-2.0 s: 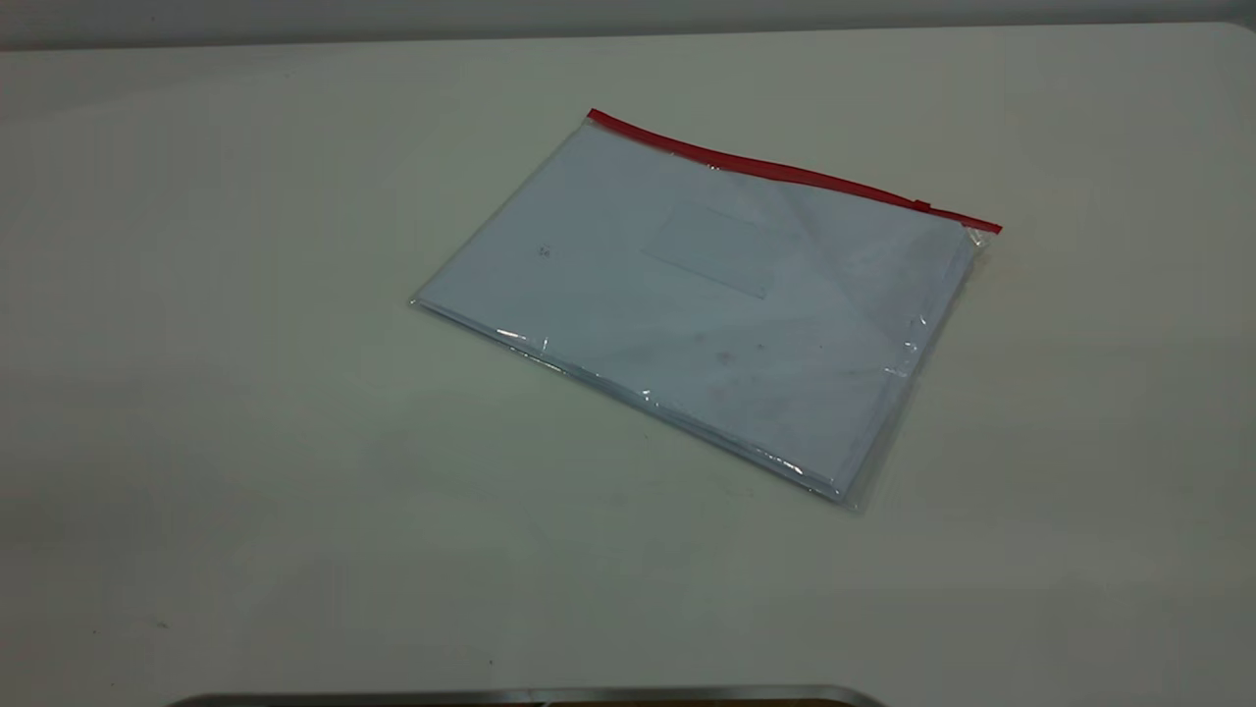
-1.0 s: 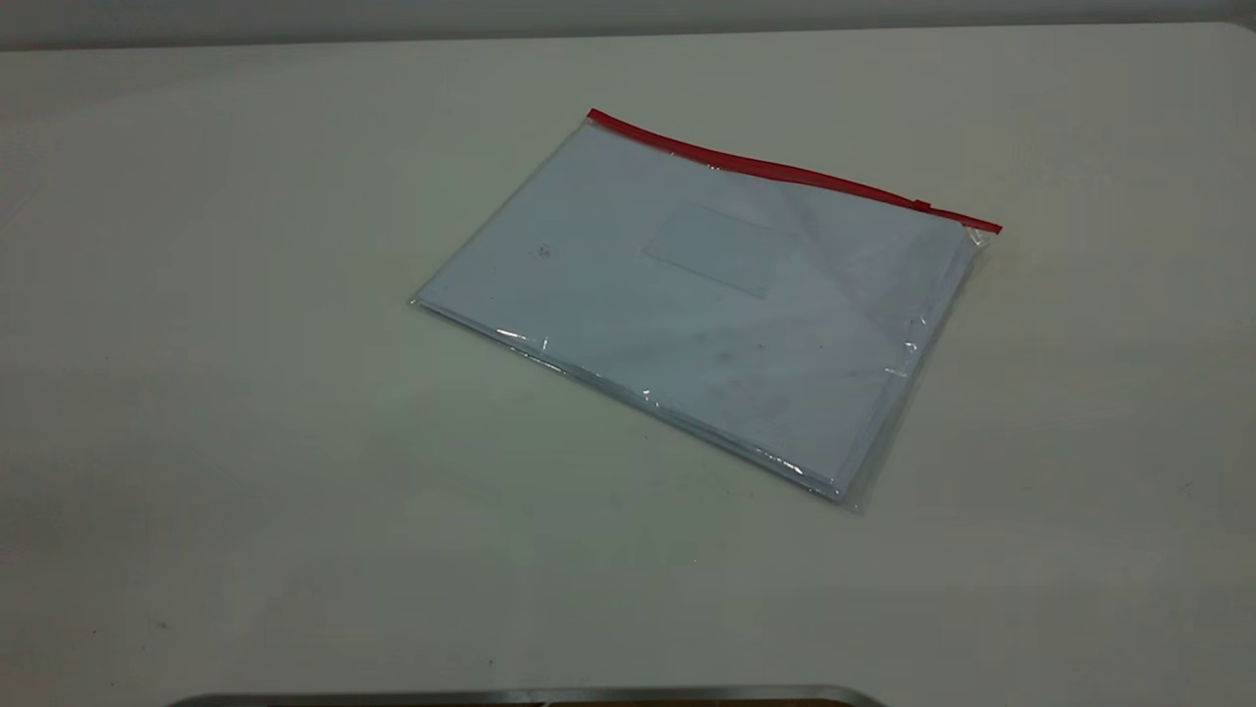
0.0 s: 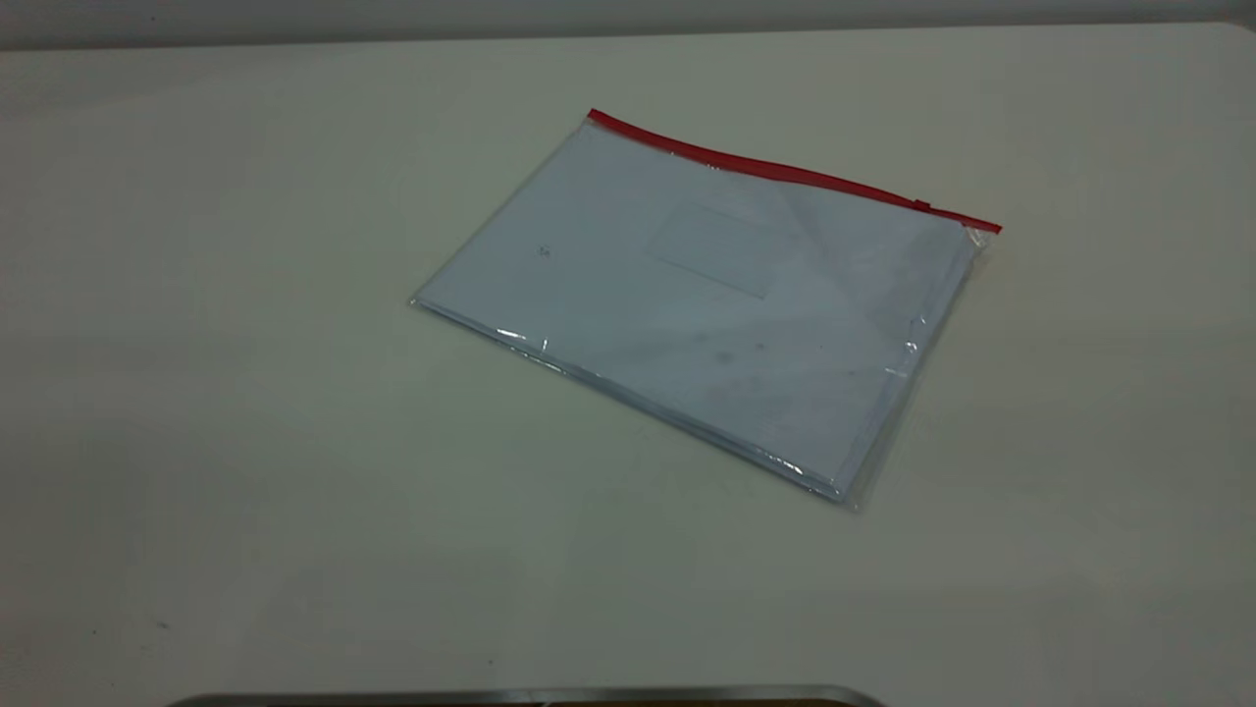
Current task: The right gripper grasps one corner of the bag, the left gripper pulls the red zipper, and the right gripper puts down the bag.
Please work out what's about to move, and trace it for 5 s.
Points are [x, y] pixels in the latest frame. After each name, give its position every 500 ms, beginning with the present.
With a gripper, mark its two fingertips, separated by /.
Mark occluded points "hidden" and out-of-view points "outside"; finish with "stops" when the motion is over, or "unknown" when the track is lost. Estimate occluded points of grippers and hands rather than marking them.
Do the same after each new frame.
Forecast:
clear plastic bag with red zipper: [716, 295] [716, 295] [716, 295] [716, 295] [716, 295] [716, 295] [716, 295] [716, 294] [714, 292] [688, 300] [622, 326]
robot's left gripper: outside outside outside outside outside/[354, 16] outside/[354, 16] outside/[373, 1] outside outside outside outside/[392, 23]
robot's right gripper: outside outside outside [1076, 107]/[1156, 127] [924, 139]/[983, 161] [938, 198]/[990, 220] [965, 248]/[1013, 265] [948, 255]/[992, 266] [932, 245]/[974, 257] [909, 219]/[938, 234] [870, 225]/[871, 225]

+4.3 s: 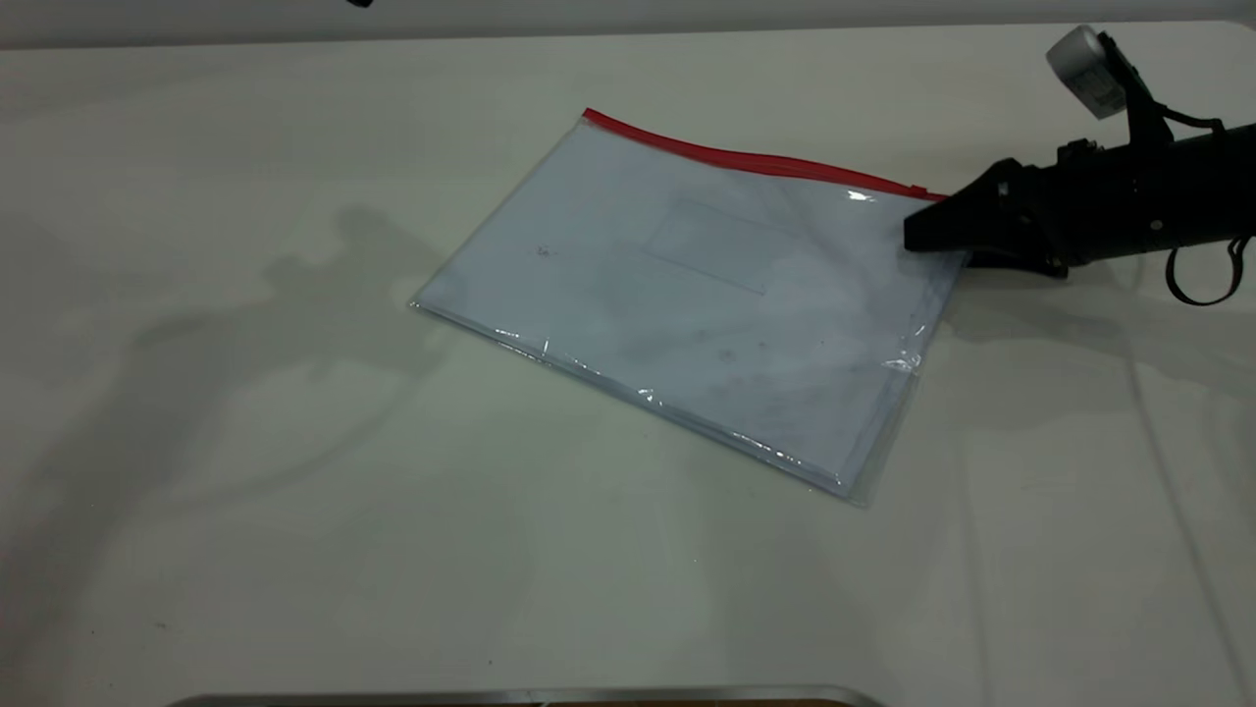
clear plastic bag with red zipper: [712, 291] [646, 317] [579, 343] [518, 361] [502, 357] [502, 357] [502, 357] [504, 354] [552, 317] [628, 319] [667, 333]
robot's left gripper: outside outside [416, 8]/[447, 51] [506, 62]/[524, 102] [559, 76]/[581, 111] [588, 109]/[603, 134] [618, 132]/[629, 155] [625, 143]/[626, 146] [582, 131]/[583, 134] [482, 194]/[483, 197] [403, 257]/[405, 259]
robot's right gripper: [908, 236]/[942, 252] [912, 223]/[914, 224] [775, 242]/[775, 242] [668, 186]/[668, 185] [652, 178]/[652, 177] [652, 178]/[652, 177] [652, 178]/[653, 177] [654, 173]/[655, 172] [719, 133]/[720, 133] [798, 146]/[800, 145] [824, 156]/[826, 155]

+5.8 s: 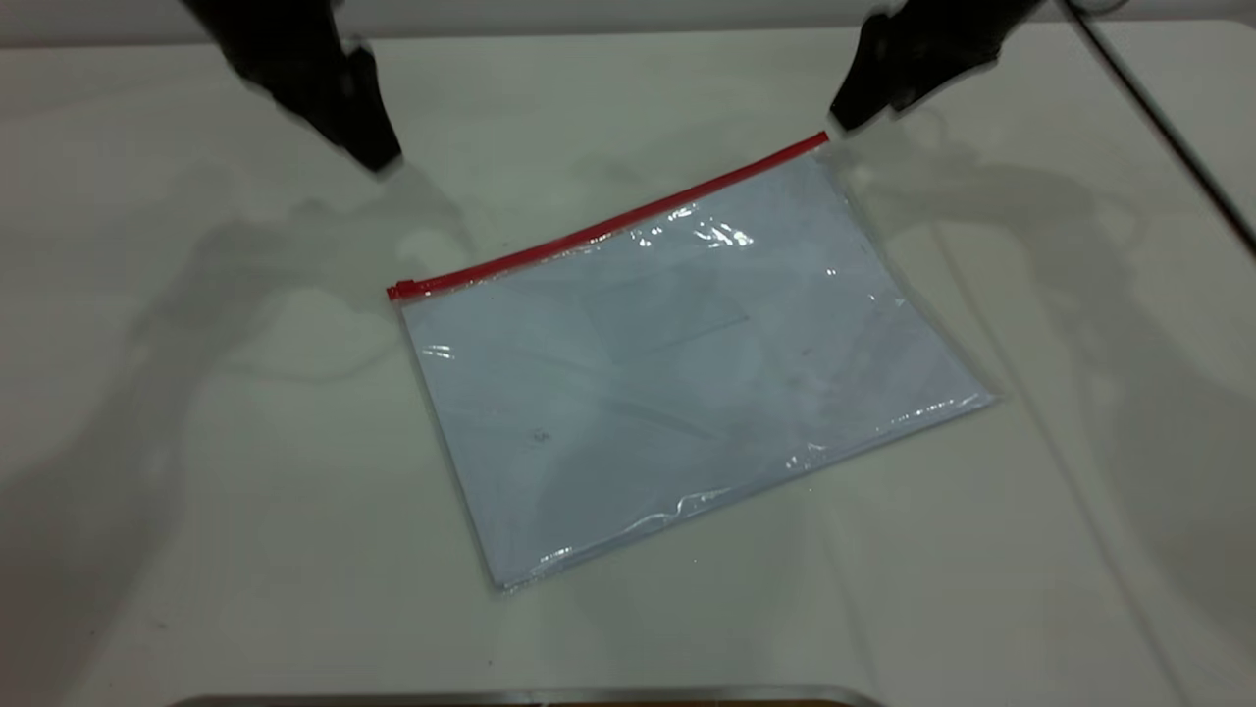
robot's left gripper: [357, 136]/[392, 161] outside outside outside outside outside outside outside outside outside outside
robot's right gripper: [839, 116]/[885, 98] outside outside outside outside outside outside outside stops

